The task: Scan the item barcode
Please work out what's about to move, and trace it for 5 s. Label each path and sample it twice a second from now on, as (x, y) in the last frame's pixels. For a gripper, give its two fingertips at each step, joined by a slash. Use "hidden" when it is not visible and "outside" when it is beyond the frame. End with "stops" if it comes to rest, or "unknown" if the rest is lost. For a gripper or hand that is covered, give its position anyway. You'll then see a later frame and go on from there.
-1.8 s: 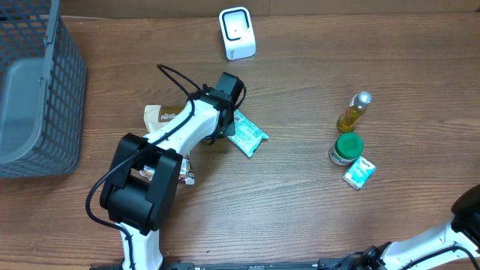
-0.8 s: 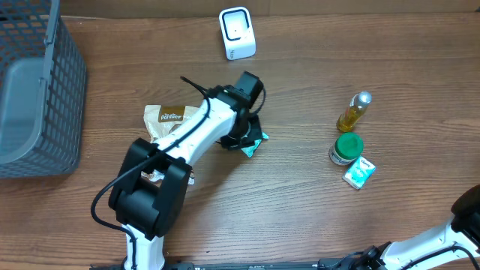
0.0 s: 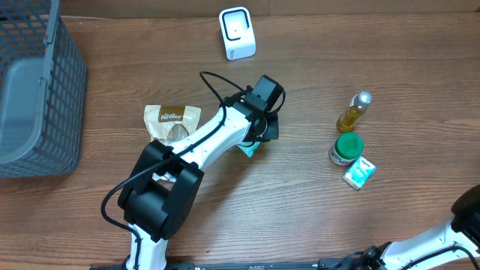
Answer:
robot's left gripper: (262, 133)/(265, 133) (240, 146)/(240, 146) (251, 131)/(252, 131) (266, 125)/(266, 125) (266, 131)/(266, 131) (254, 146)/(254, 146) (240, 151)/(240, 151) (236, 122)/(236, 122) (203, 100)/(203, 100) (202, 110)/(204, 110) (202, 116)/(202, 116)

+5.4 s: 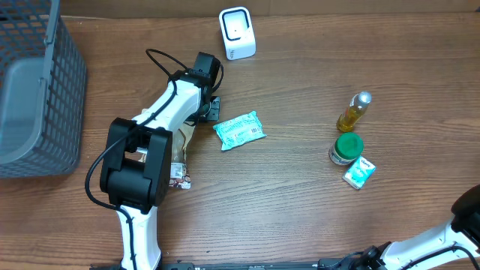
teal wipes packet: (239, 130) (239, 130) (239, 131) (240, 132) (240, 132) (240, 132) (239, 130) (231, 120) (224, 111) (217, 80) hidden
robot's left gripper: (202, 116)/(203, 116) (213, 118)/(213, 118) (218, 138)/(218, 138) (202, 138)/(214, 138) (219, 130)/(232, 131) (220, 132)/(234, 134) (220, 140)/(236, 142) (230, 142)/(232, 143) (218, 123)/(219, 123) (205, 92)/(207, 93) (194, 9)/(196, 9)

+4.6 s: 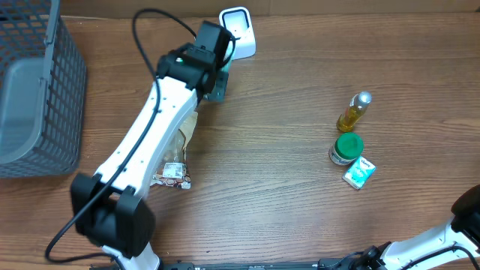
teal wipes packet: (215, 73) hidden hidden hidden hidden hidden hidden hidden (226, 20) (225, 19) (235, 20)
robot's left gripper: (203, 82)/(205, 83) outside outside outside outside outside outside (208, 9)/(209, 10) (213, 23)/(213, 24) (212, 28)/(213, 29) (217, 22)/(217, 23)

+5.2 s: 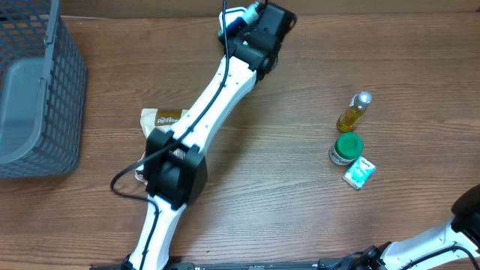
teal wipes packet: (241, 22) (280, 88) (308, 117) (323, 129) (320, 126) (317, 130) (317, 129) (316, 129) (316, 129) (320, 132) (324, 134)
robot's left gripper: (232, 38)/(234, 39) (271, 100)/(273, 100) (301, 126)/(302, 126) (312, 140)/(313, 140) (311, 135)/(312, 135) (314, 136)/(316, 136) (307, 137)/(325, 137) (296, 115)/(300, 115) (295, 118)/(298, 118) (310, 129)/(310, 129) (308, 134)/(308, 134)

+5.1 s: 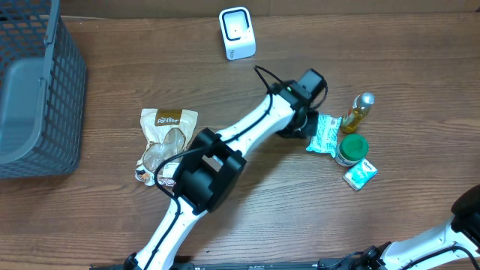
robot's left gripper: (303, 132)/(303, 132) (273, 108)/(273, 108) (245, 111)/(245, 111) (222, 104)/(223, 105) (201, 87)/(201, 87) (151, 81)/(151, 81) (152, 129)/(155, 128) (163, 126)/(166, 125) (168, 130)/(178, 127) (185, 135)/(200, 133) (193, 141)/(207, 140)

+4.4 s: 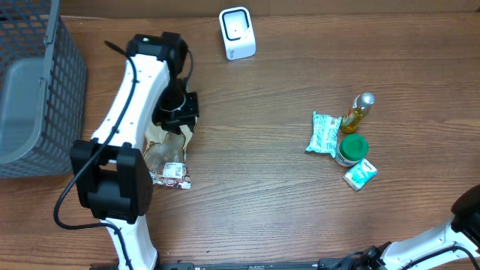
beige and brown snack pouch: (167, 149) (167, 149) (167, 149) (167, 148) (167, 148) (167, 148) (192, 138) (215, 132) (218, 133) stops
robot's left gripper: (182, 134)/(194, 132) (191, 141)/(208, 139) (178, 150)/(197, 149) (173, 155)/(191, 153) (168, 146)/(183, 145) (172, 151)/(178, 151) (201, 136)/(201, 136) (221, 134)/(221, 134) (220, 134)/(226, 134) (219, 135)/(235, 137) (214, 108)/(222, 109)

